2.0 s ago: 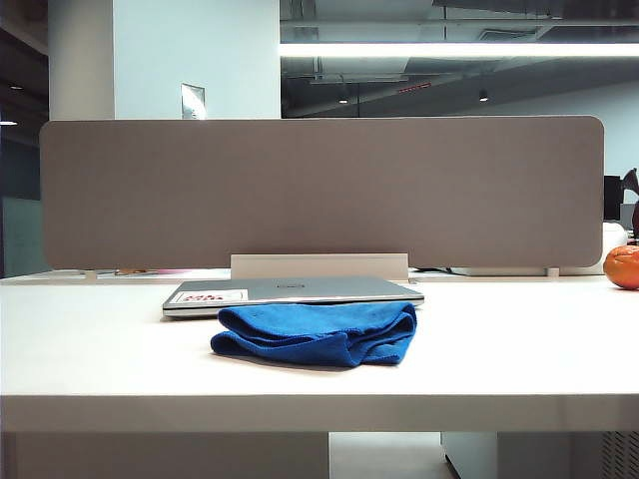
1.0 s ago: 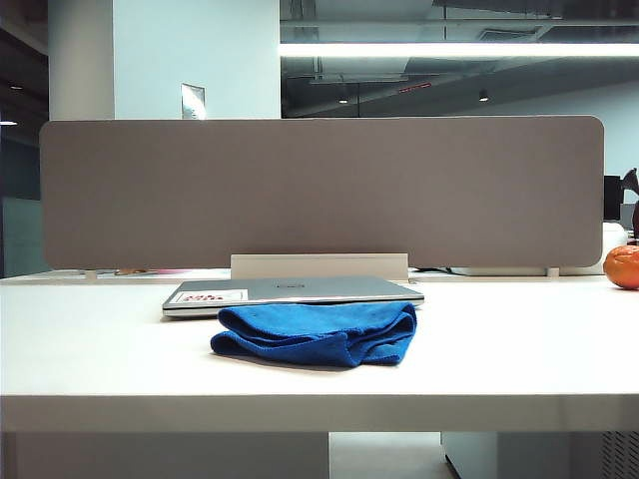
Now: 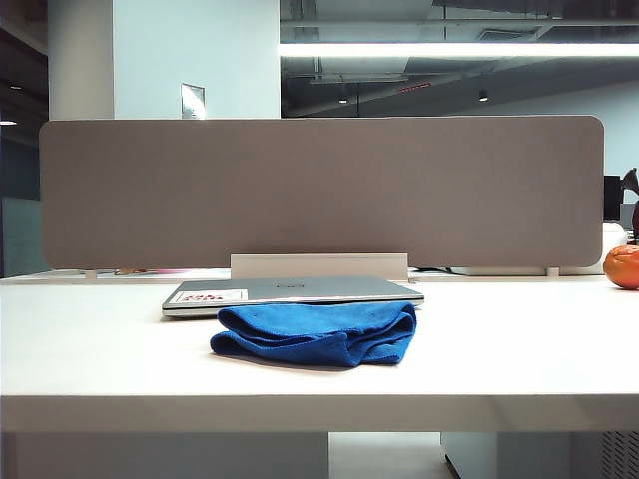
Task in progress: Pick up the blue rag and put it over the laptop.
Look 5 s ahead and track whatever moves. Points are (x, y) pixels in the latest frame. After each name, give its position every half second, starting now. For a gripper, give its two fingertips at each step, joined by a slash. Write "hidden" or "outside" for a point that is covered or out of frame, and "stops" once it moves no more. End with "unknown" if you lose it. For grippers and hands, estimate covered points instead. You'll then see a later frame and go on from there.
robot's left gripper: outside outside outside outside/(3, 75) (113, 136)/(116, 134) (179, 195)/(181, 193) (213, 226)/(216, 225) (264, 268)/(266, 267) (242, 317)/(277, 304) (243, 301)/(277, 288) (257, 250)/(288, 233)

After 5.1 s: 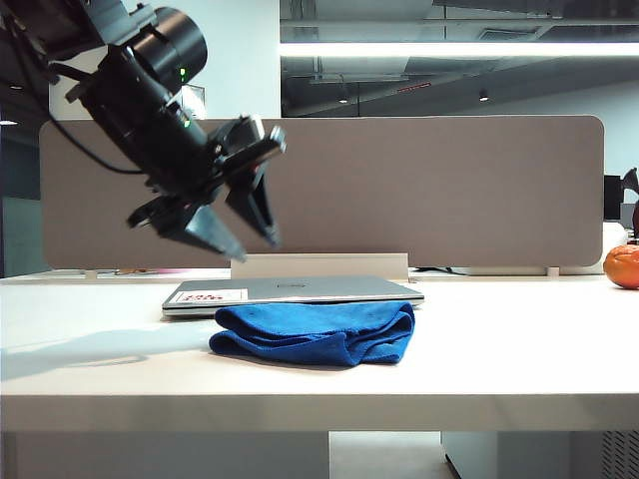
blue rag: (315, 334) (315, 334) (315, 334) (319, 334) (331, 333) (336, 319) (334, 267) (300, 203) (287, 222) (282, 270) (270, 275)
robot's left gripper: (244, 259)/(277, 244) (228, 283)/(263, 273) (218, 331)/(277, 313) (232, 334)/(291, 313) (263, 340)/(292, 330) (276, 331)/(279, 330) (304, 218)/(307, 216) (283, 137)/(286, 136) (284, 195)/(286, 194) (246, 260)/(249, 260) (226, 269)/(251, 265)

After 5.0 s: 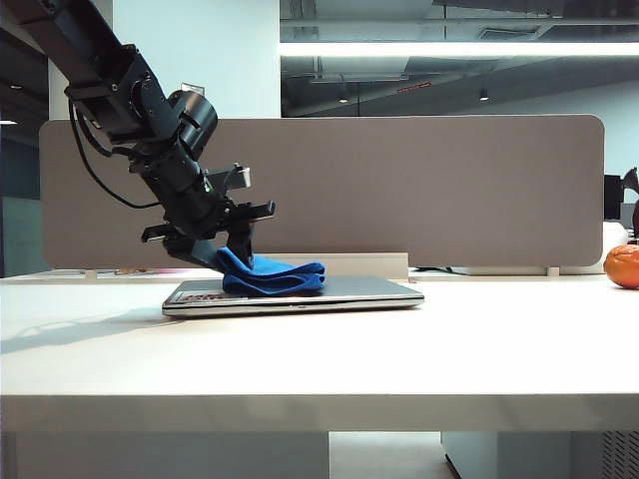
blue rag: (270, 275) (255, 269) (241, 273) (231, 279) stops
robot's left gripper: (225, 270)/(252, 266) (205, 269)/(256, 262) (195, 240)/(245, 238) (188, 240)/(239, 241) (197, 241)/(200, 241) (184, 205)/(187, 205) (166, 126)/(168, 126) (112, 109)/(115, 109) (10, 119)/(13, 118) outside outside

